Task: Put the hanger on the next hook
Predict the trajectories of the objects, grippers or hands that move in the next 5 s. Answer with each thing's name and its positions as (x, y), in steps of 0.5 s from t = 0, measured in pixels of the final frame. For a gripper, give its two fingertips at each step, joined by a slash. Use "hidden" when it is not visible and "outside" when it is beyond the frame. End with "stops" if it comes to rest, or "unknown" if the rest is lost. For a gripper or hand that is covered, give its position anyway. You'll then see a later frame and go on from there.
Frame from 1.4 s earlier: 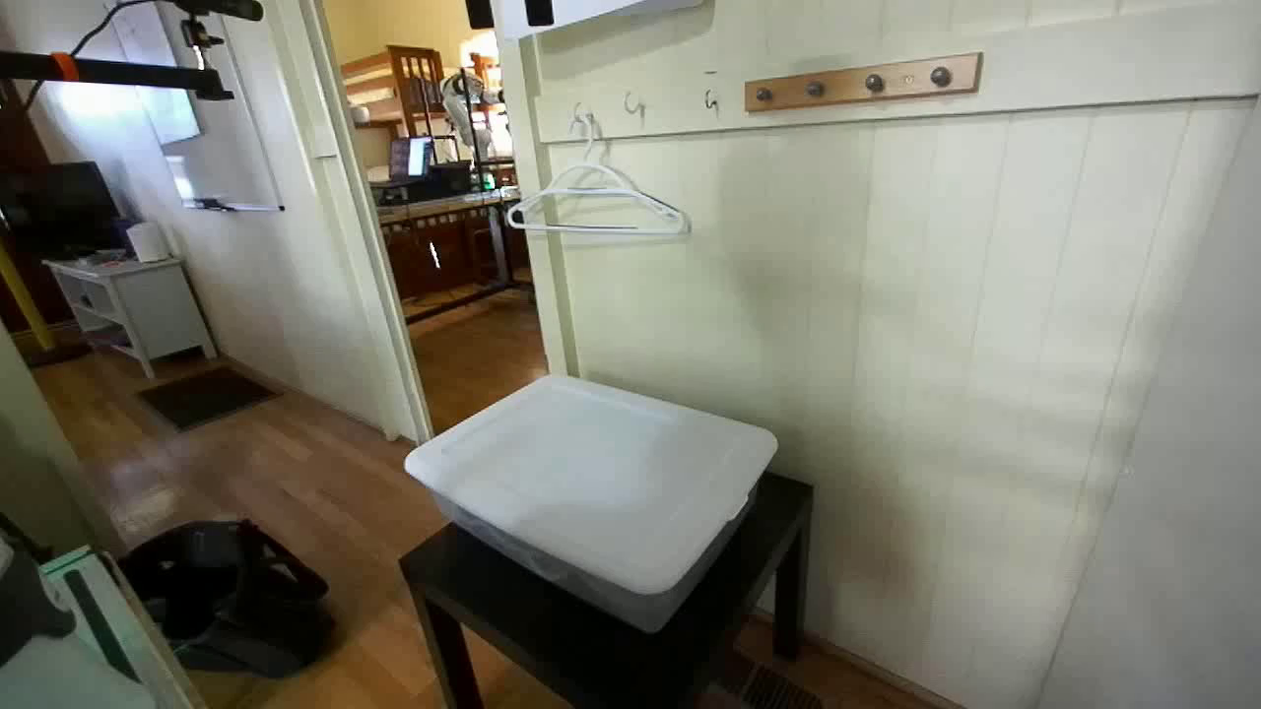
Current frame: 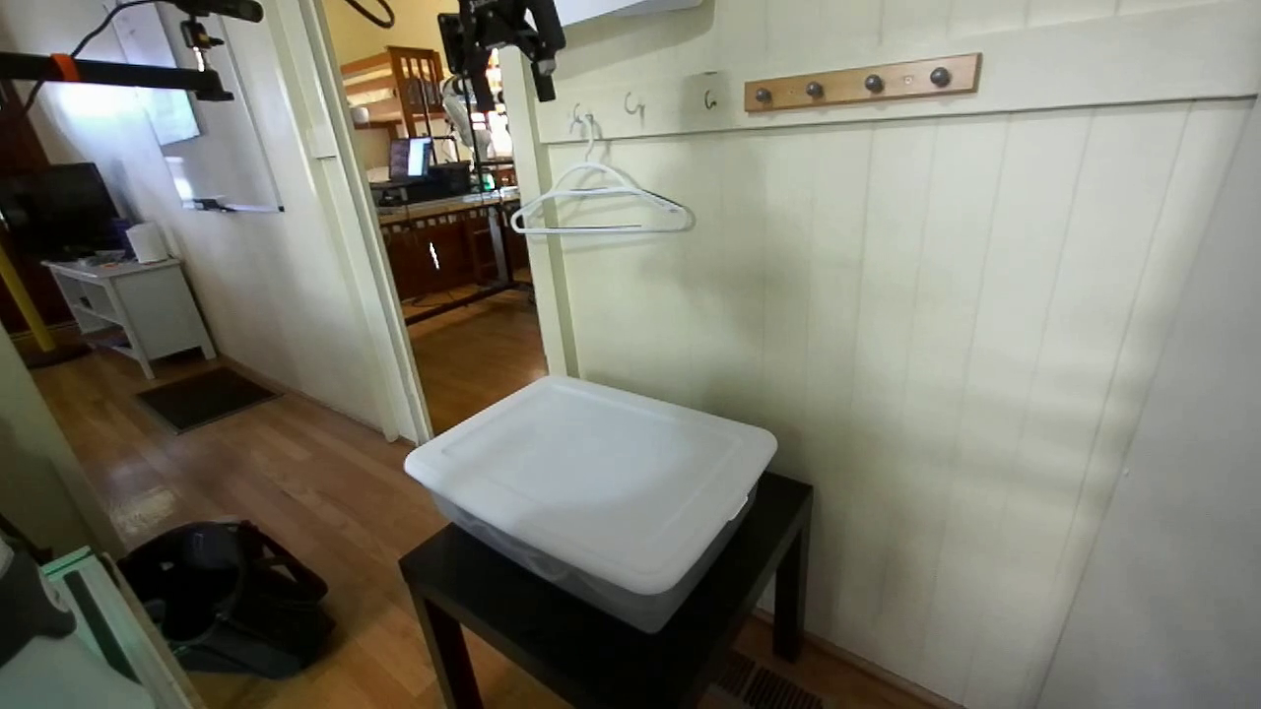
gripper: (550, 101)/(495, 113) (565, 112)/(513, 130) (566, 112)/(515, 129) (569, 140)/(527, 152) (563, 162)/(529, 169) (565, 169)/(534, 174) (566, 167)/(535, 172) (566, 167)/(535, 172) (566, 176)/(536, 179) (570, 193)/(539, 195) (556, 181)/(524, 184)

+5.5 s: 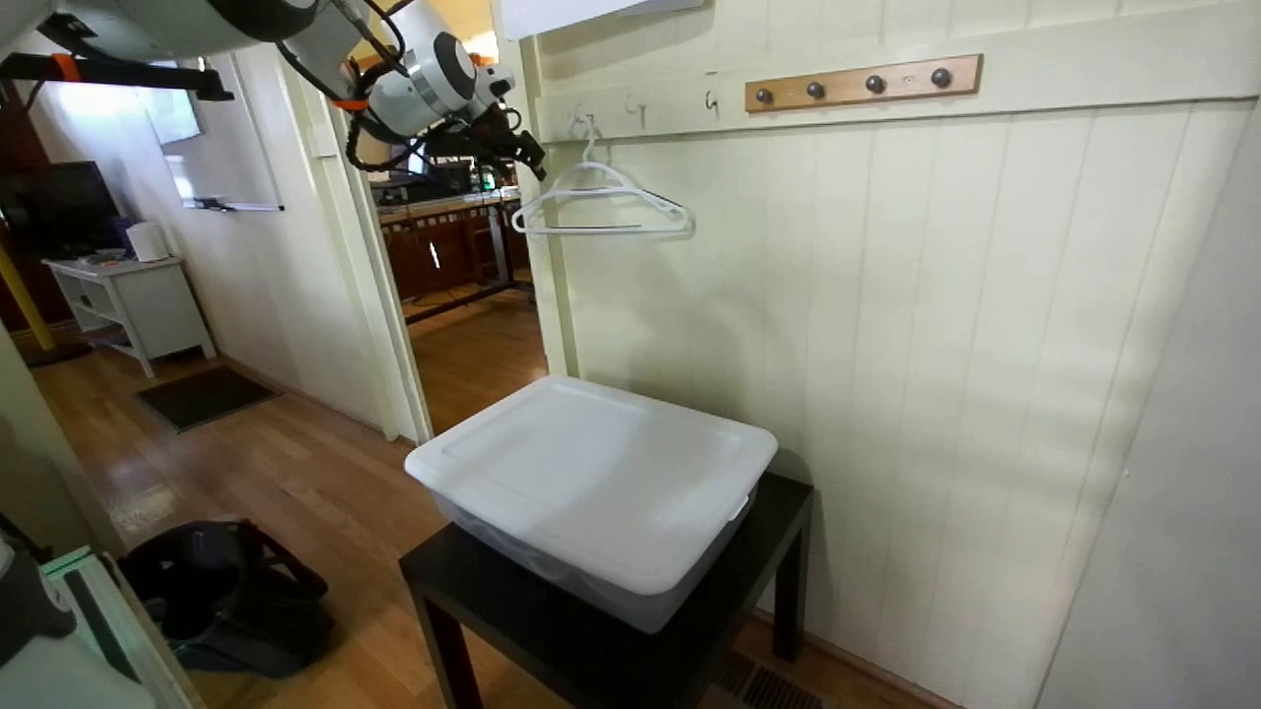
gripper: (545, 176)/(513, 176) (543, 184)/(513, 184) (558, 186)/(531, 182) (562, 195)/(542, 184) (562, 193)/(541, 180) (568, 195)/(545, 182) (572, 192)/(550, 179) (574, 200)/(552, 186) (574, 199)/(563, 192) (578, 198)/(572, 193) (579, 196)/(574, 190)

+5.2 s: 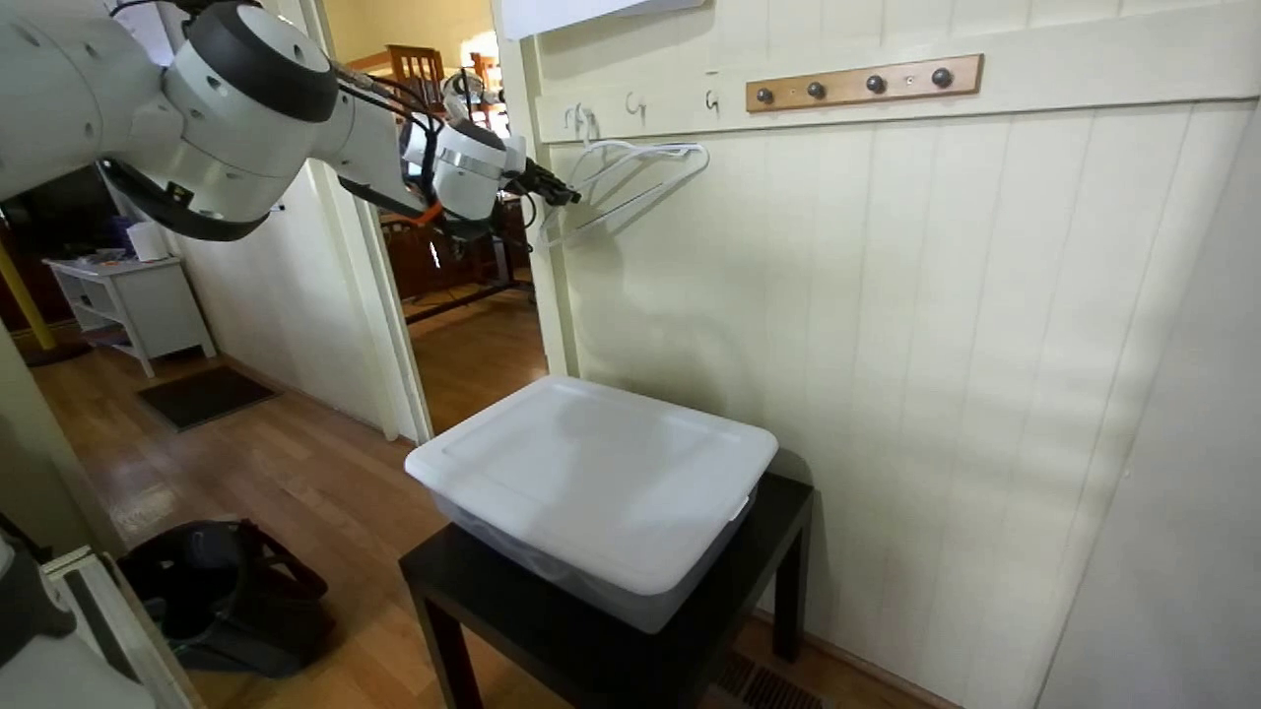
gripper: (579, 195)/(574, 190) (580, 196)/(576, 189) (582, 196)/(578, 189) (580, 196)/(577, 188) (586, 189)/(579, 171) (594, 169)/(590, 158) (595, 165)/(594, 162) (599, 153)/(598, 150) stops

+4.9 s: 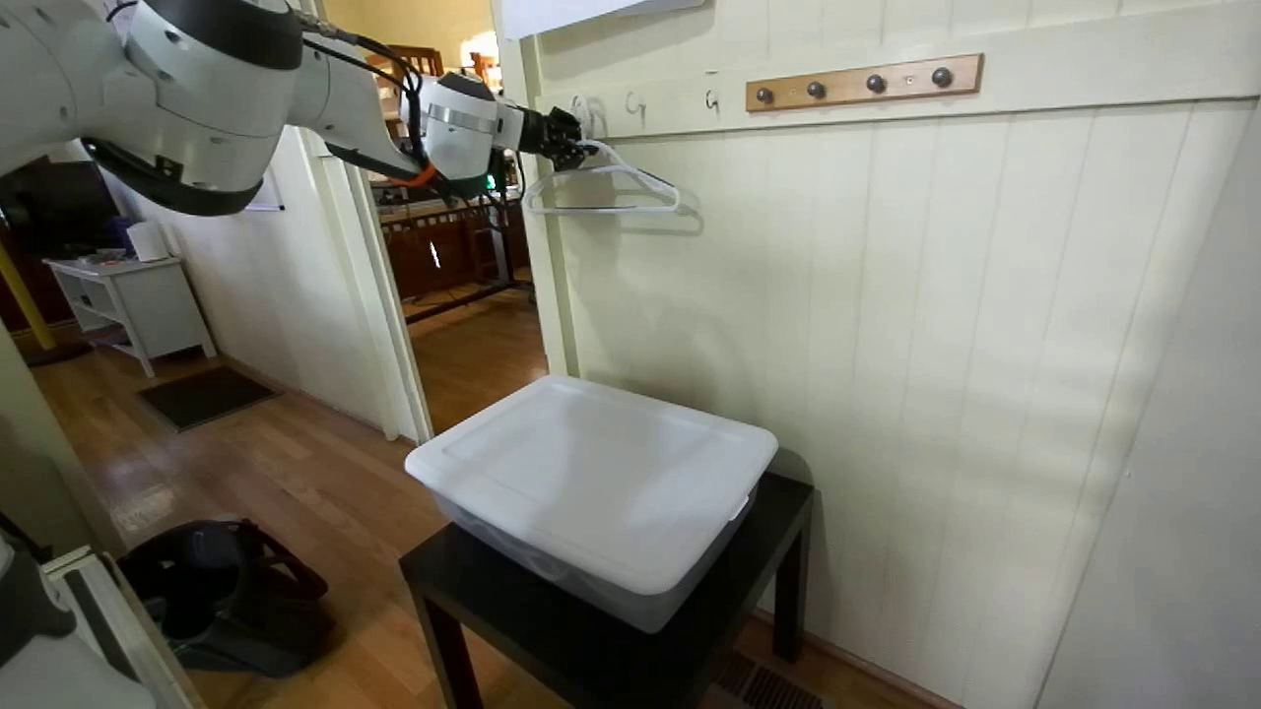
white plastic hanger: (599, 171) (595, 171) (588, 177) (594, 181) (611, 176) (619, 174) (627, 173) (629, 173) (634, 171) (639, 170) (644, 169)
gripper: (598, 149)/(597, 146) (597, 148)/(597, 145) (591, 151)/(590, 148) (595, 156)/(595, 153) (611, 151)/(611, 148) (620, 149)/(620, 146) (626, 151)/(626, 148) (625, 152)/(625, 149) (634, 148)/(634, 145) (646, 146)/(646, 144) (647, 146)/(647, 143)

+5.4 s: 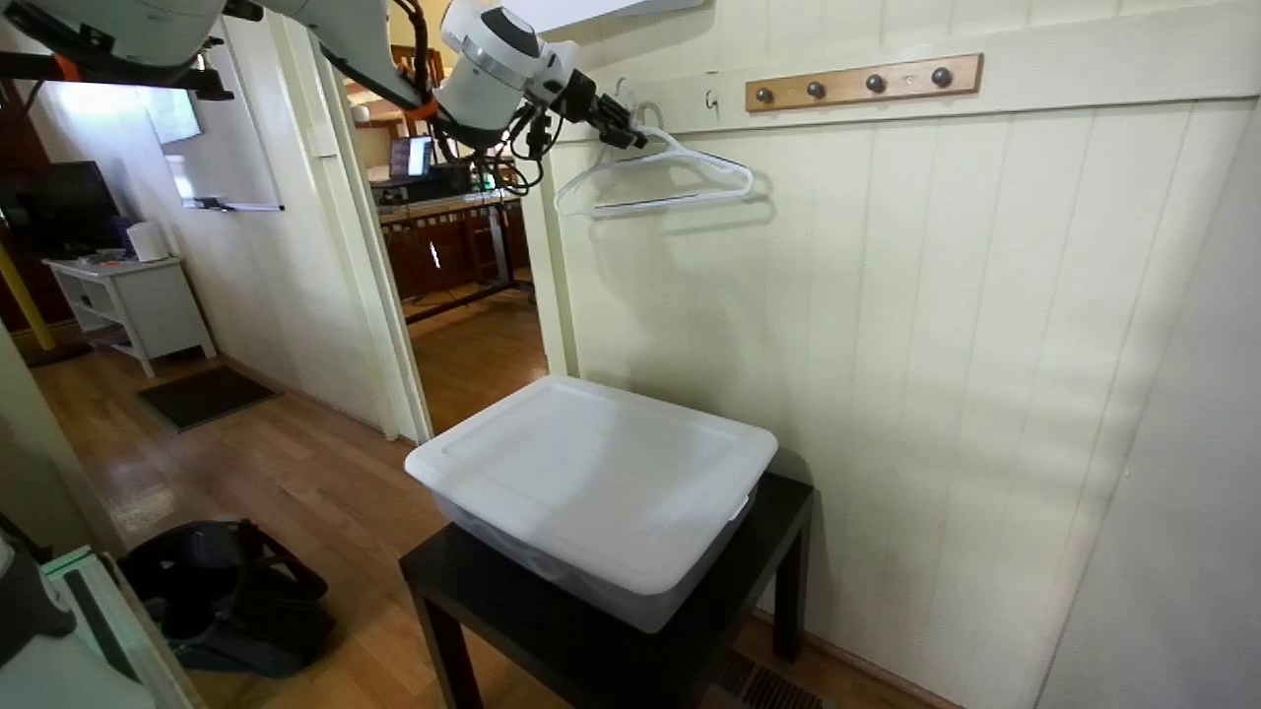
white plastic hanger: (648, 167) (645, 167) (642, 169) (639, 169) (638, 168) (637, 166) (639, 165) (628, 163) stops

